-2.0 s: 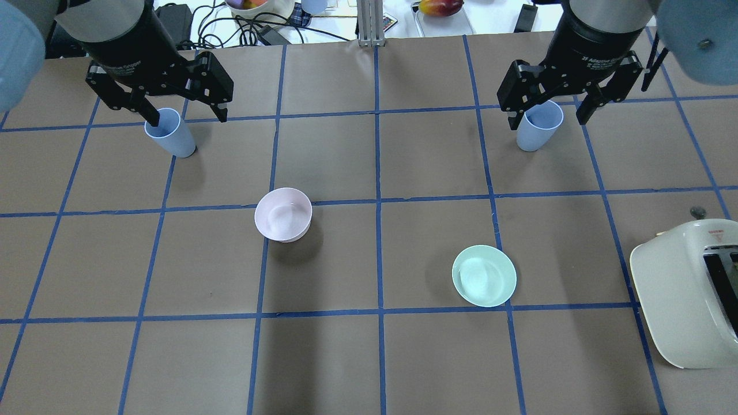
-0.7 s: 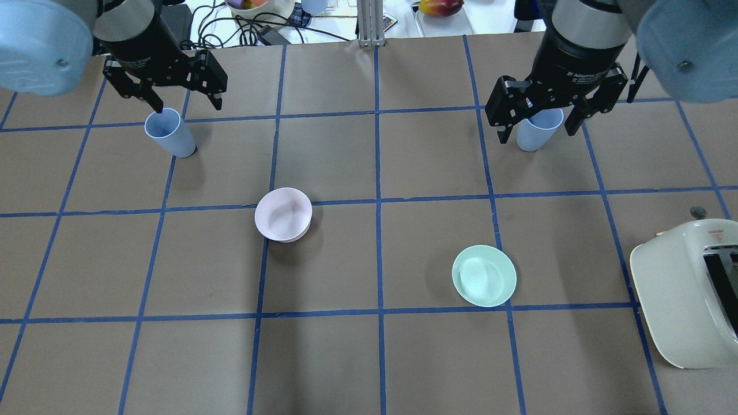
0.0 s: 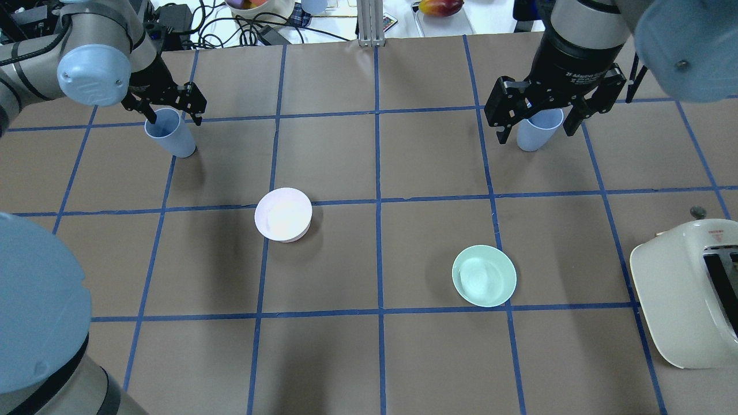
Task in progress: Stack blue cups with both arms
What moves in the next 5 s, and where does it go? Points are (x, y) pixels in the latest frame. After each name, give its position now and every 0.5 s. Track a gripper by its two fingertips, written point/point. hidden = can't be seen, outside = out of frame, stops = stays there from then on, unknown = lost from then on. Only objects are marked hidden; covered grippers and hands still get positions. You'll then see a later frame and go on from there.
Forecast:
blue cup: (171, 133) (171, 133) (171, 133) (169, 130) (185, 132) (237, 148) (284, 166) (340, 220) (373, 264) stops
robot's left gripper: (155, 119)/(197, 120) (156, 120)/(196, 124) (165, 124)/(195, 127) (178, 122)/(180, 123) (184, 117)/(186, 117) (234, 128)/(236, 128) (313, 158)/(315, 158) (371, 215)/(372, 215) (389, 251)/(391, 250) (389, 256)/(391, 256) (391, 256)/(393, 255)
robot's right gripper: (503, 138)/(564, 131) (508, 136)/(568, 130) (524, 123)/(578, 121) (538, 85)/(586, 81) (551, 89)/(595, 84) (553, 106)/(594, 101) (547, 119)/(587, 115) (544, 128)/(578, 125) (558, 132)/(560, 131) (560, 126)/(562, 126) (551, 121)/(553, 120)

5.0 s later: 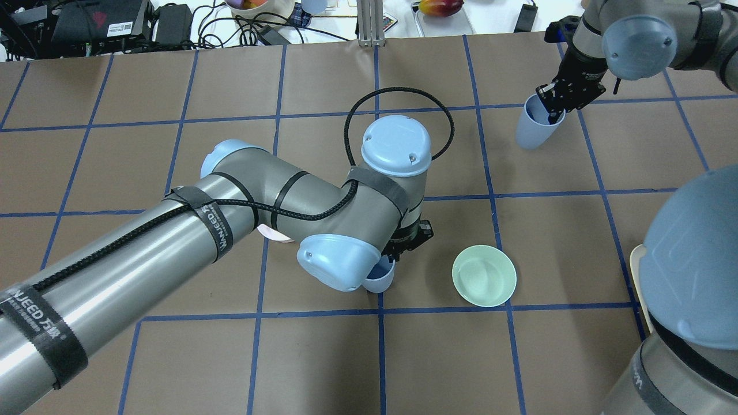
blue cup: (539, 121) (531, 118) (526, 119) (506, 120) (472, 135) (436, 151) (395, 194) (385, 215) (385, 227) (382, 235) (382, 237)
robot's left gripper: (392, 256)/(393, 255) (387, 254)/(399, 251) (333, 194)/(381, 180) (242, 132)/(301, 120) (209, 144)/(271, 139) (198, 151)/(260, 146) (193, 144)/(255, 138) stops
robot's right gripper: (550, 120)/(552, 120) (544, 119)/(546, 118) (541, 120)/(543, 119) (521, 120)/(524, 120) (489, 136)/(491, 135) (439, 159)/(442, 159) (418, 193)/(420, 192) (405, 212)/(408, 211) (406, 224)/(409, 224) (403, 231)/(405, 230) (403, 235)/(405, 234)

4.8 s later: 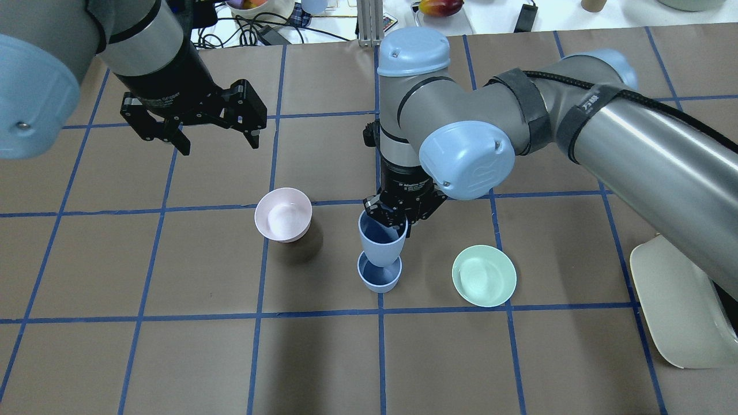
blue cup: (382, 237) (382, 236) (382, 239) (382, 242) (382, 249) (381, 259) stops
robot's right gripper: (403, 234)/(405, 233) (402, 233)/(404, 233) (399, 234)/(402, 233) (401, 237)/(403, 237) (403, 245)/(406, 245) (396, 248)/(412, 245) (395, 206)/(446, 196) (473, 161)/(530, 154) (532, 147)/(597, 147) (528, 146)/(596, 147) (521, 146)/(588, 149)

